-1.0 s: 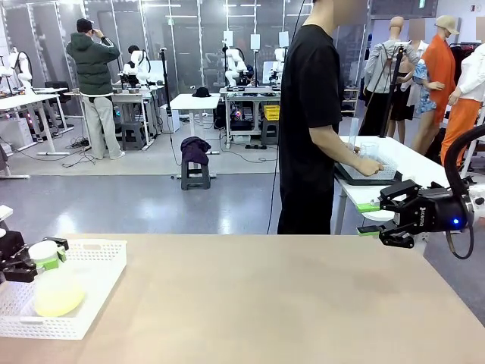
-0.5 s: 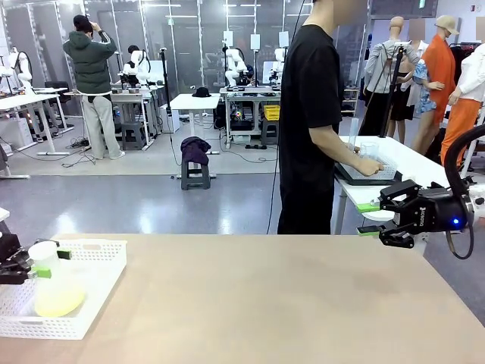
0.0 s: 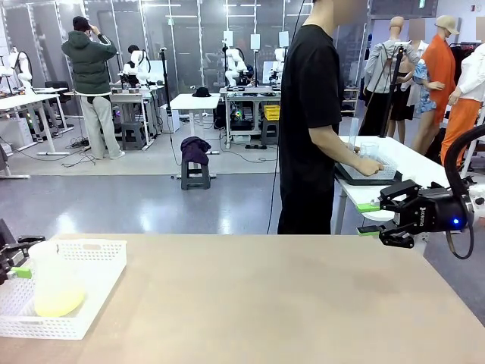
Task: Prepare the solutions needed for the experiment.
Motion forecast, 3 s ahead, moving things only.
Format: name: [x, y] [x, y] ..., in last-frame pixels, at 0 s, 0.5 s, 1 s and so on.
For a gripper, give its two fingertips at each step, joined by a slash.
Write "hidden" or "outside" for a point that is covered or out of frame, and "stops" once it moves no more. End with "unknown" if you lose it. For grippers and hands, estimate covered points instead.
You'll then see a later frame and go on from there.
robot's left gripper: [31, 275]/[56, 251] [29, 275]/[54, 251] [28, 275]/[53, 250] outside/[2, 238] outside/[10, 234] outside/[10, 249] outside

